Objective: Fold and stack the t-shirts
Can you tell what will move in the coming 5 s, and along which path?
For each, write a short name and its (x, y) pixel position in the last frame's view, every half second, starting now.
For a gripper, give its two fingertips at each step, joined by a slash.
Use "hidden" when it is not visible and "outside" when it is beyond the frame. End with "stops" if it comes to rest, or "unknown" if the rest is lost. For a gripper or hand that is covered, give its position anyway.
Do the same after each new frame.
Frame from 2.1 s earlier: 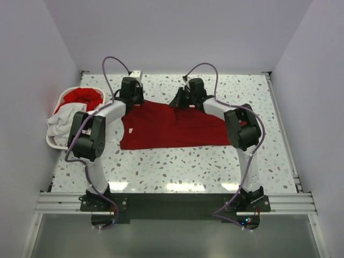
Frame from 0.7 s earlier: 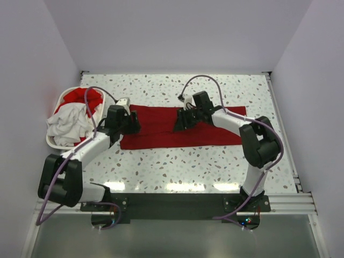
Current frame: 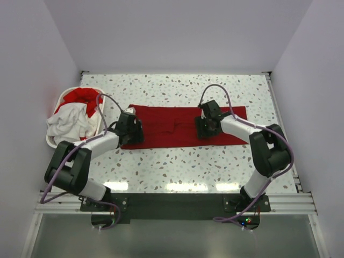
dark red t-shirt: (184, 127) (189, 134) (184, 151) (186, 152) (194, 134) (198, 130) (198, 130) (189, 132) stops
robot's left gripper: (132, 139)/(143, 138) (135, 116)/(149, 117) (128, 91)/(146, 92) (118, 110)/(137, 111) (126, 128)/(143, 128) (140, 141)/(156, 142) (145, 148)/(161, 150) (141, 148)/(157, 149) (144, 156)/(158, 158) (149, 172)/(160, 174) (150, 175)/(159, 177)
robot's right gripper: (197, 137)/(207, 136) (188, 154)/(197, 153) (162, 146)/(172, 143) (157, 125)/(163, 125) (179, 99)/(185, 102) (196, 104)/(204, 106) (186, 161)/(193, 160) (160, 167)/(166, 165) (181, 166)/(193, 164) (198, 185)/(207, 185) (196, 186)/(199, 186)

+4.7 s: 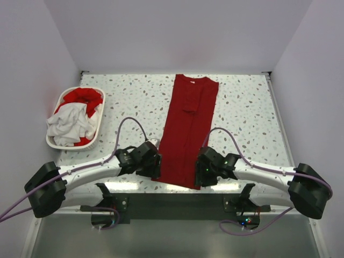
dark red t-shirt: (187, 133) (187, 133) (187, 134) (187, 136) (187, 132) (188, 121) (189, 118) stops
robot's left gripper: (149, 173)/(160, 175) (151, 176)/(158, 178) (153, 176)/(157, 177) (154, 182)/(154, 182) (159, 171)/(159, 171) (161, 131)/(161, 131) (165, 119)/(165, 120) (161, 119)/(166, 120) (167, 129)/(173, 130) (161, 138)/(168, 139) (160, 117)/(170, 116)
robot's right gripper: (194, 185)/(202, 186) (198, 186)/(198, 186) (198, 186)/(198, 186) (200, 190)/(201, 190) (204, 179)/(204, 179) (207, 140)/(208, 140) (210, 129)/(211, 129) (209, 131)/(212, 132) (198, 125)/(201, 125) (192, 133)/(195, 132) (209, 126)/(217, 127)

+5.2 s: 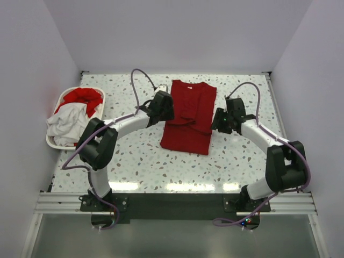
robot's left gripper: (164, 115)/(173, 115) (166, 120)/(173, 119) (170, 120)/(171, 120) (167, 121)/(172, 120) (168, 122)/(168, 122) (166, 120)/(166, 120) (158, 123)/(167, 122) (166, 138)/(169, 138) (165, 144)/(166, 144) (163, 146)/(165, 146) (162, 141)/(164, 141)
robot's right gripper: (210, 128)/(218, 130) (207, 130)/(212, 132) (208, 131)/(209, 132) (208, 132)/(209, 132) (208, 131)/(208, 131) (207, 128)/(207, 128) (206, 126)/(211, 128) (193, 127)/(195, 127) (189, 133)/(191, 133) (192, 102)/(197, 102) (188, 142)/(193, 144)

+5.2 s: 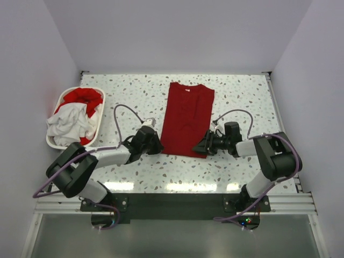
dark red t-shirt: (188, 120) (188, 121) (188, 121) (188, 121) (188, 121) (189, 121) (189, 121) (189, 121) (189, 121) (189, 121) (182, 142)
robot's left gripper: (163, 147)/(164, 147) (158, 150)/(160, 150) (173, 119)/(175, 119) (169, 127)/(172, 127) (166, 147)/(169, 147) (157, 148)/(163, 148) (158, 147)/(165, 147) (159, 149)/(166, 150) (161, 150)/(170, 151) (164, 149)/(169, 150) (163, 174)/(164, 174)
robot's right gripper: (192, 149)/(196, 151) (197, 145)/(200, 147) (200, 124)/(203, 127) (199, 125)/(203, 128) (197, 154)/(201, 157) (209, 144)/(218, 145) (208, 152)/(218, 153) (209, 155)/(215, 155) (208, 154)/(208, 154) (208, 154)/(208, 154) (205, 174)/(205, 174)

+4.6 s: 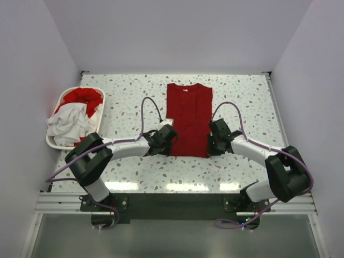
dark red t-shirt: (189, 121) (180, 150) (178, 149) (178, 142) (177, 139) (177, 138) (177, 138) (178, 136) stops
robot's left gripper: (167, 150)/(168, 150) (162, 185)/(162, 185) (158, 163)/(158, 163) (153, 137)/(153, 137) (151, 132)/(152, 132) (146, 129)/(159, 128) (156, 126)/(161, 126) (153, 118)/(159, 117) (157, 126)/(163, 125) (153, 145)/(159, 143) (126, 113)/(140, 111)
robot's right gripper: (208, 155)/(208, 155) (204, 183)/(204, 183) (204, 158)/(204, 158) (199, 127)/(199, 127) (192, 122)/(193, 122) (192, 123)/(198, 122) (174, 121)/(179, 122) (187, 112)/(189, 115) (188, 127)/(191, 129) (196, 140)/(199, 142) (202, 130)/(209, 132)

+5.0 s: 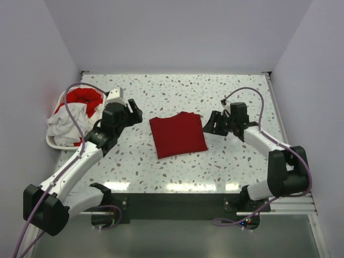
dark red t-shirt: (178, 135) (178, 135) (186, 129) (213, 108) (233, 94) (236, 93) (241, 91) (247, 90) (253, 90) stops
robot's left gripper: (127, 114)/(141, 112) (114, 115)/(130, 114) (114, 116)/(130, 115) (116, 118)/(132, 117) (118, 119)/(133, 118) (118, 118)/(133, 117) (118, 119)/(133, 118) (119, 120)/(134, 120) (118, 120)/(134, 119) (107, 118)/(125, 116) (80, 126)/(102, 121)
robot's right gripper: (202, 130)/(210, 132) (194, 128)/(204, 128) (198, 125)/(198, 125) (235, 89)/(235, 89) (225, 95)/(235, 92) (210, 100)/(219, 96) (221, 90)/(221, 90) (235, 89)/(236, 89) (215, 90)/(228, 84) (228, 92)/(251, 92) (259, 134)/(284, 137)

